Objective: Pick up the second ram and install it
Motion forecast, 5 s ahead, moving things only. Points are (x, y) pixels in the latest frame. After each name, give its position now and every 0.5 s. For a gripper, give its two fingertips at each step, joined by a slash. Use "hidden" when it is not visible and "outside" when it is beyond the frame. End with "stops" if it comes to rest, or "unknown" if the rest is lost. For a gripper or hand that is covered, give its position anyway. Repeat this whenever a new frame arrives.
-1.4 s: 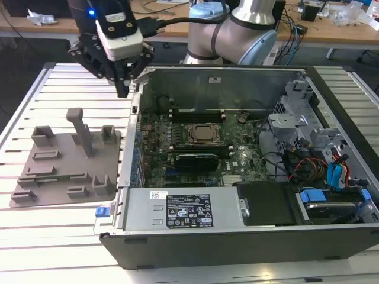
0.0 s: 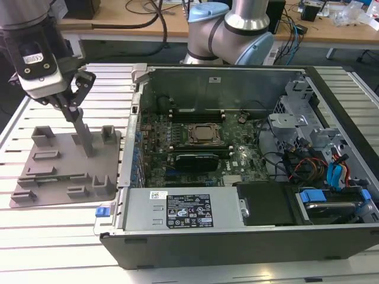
black two-finger gripper: (70, 122)/(75, 120) (66, 127)/(71, 126) (62, 135)/(66, 133) (58, 141)/(62, 140) (50, 144)/(55, 142) (46, 147)/(51, 145) stops

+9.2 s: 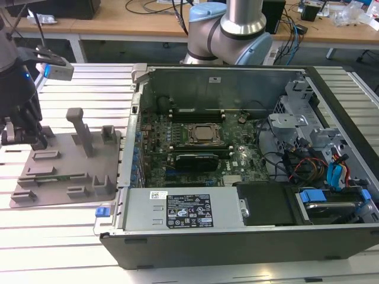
black two-finger gripper: (43, 149)/(45, 146) (42, 151)/(44, 147) (41, 152)/(42, 149) (40, 154)/(41, 150) (40, 154)/(41, 151) (40, 154)/(41, 151) (39, 154)/(42, 151) (41, 157)/(43, 153) (43, 160)/(45, 156) (44, 163)/(46, 159) (46, 165)/(48, 161)

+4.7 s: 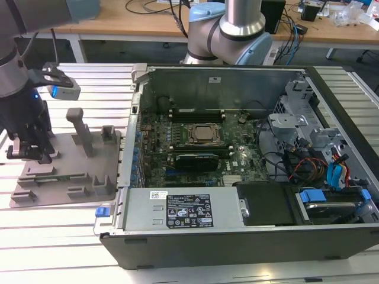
black two-finger gripper: (45, 164)/(47, 160) (46, 166)/(48, 162) (48, 169)/(50, 164) (49, 171)/(51, 167) (51, 173)/(52, 169) (52, 176)/(53, 171) (53, 178)/(54, 173) (54, 180)/(55, 176) stops

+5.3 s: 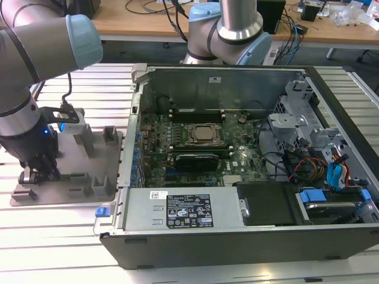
green RAM stick: (53, 178) (51, 175) (48, 171) (45, 168) (43, 165) (42, 162) (40, 159) (39, 156) (36, 152) (33, 149) (30, 145)
black two-finger gripper: (54, 179)/(54, 177) (51, 176)/(52, 174) (48, 173)/(49, 171) (46, 170)/(46, 167) (44, 167)/(44, 165) (41, 164)/(42, 162) (39, 161)/(40, 159) (37, 159)/(39, 156) (34, 155)/(36, 152) (31, 151)/(33, 149) (29, 148)/(30, 145)

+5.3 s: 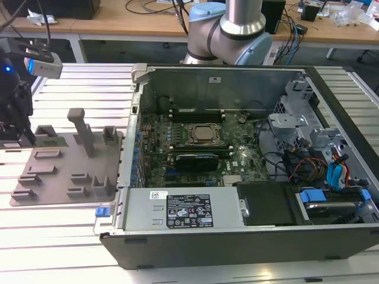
green RAM stick: (29, 143) (25, 137) (13, 121) (4, 106) (1, 97) (11, 95) (24, 95) (47, 95) (59, 95) (76, 95) (92, 95)
black two-finger gripper: (27, 146)/(28, 143) (22, 139)/(23, 137) (11, 123)/(12, 121) (3, 112)/(4, 109) outside outside (30, 98)/(31, 95) (47, 98)/(49, 95) (59, 98)/(60, 95) (77, 98)/(78, 95) (92, 98)/(94, 95)

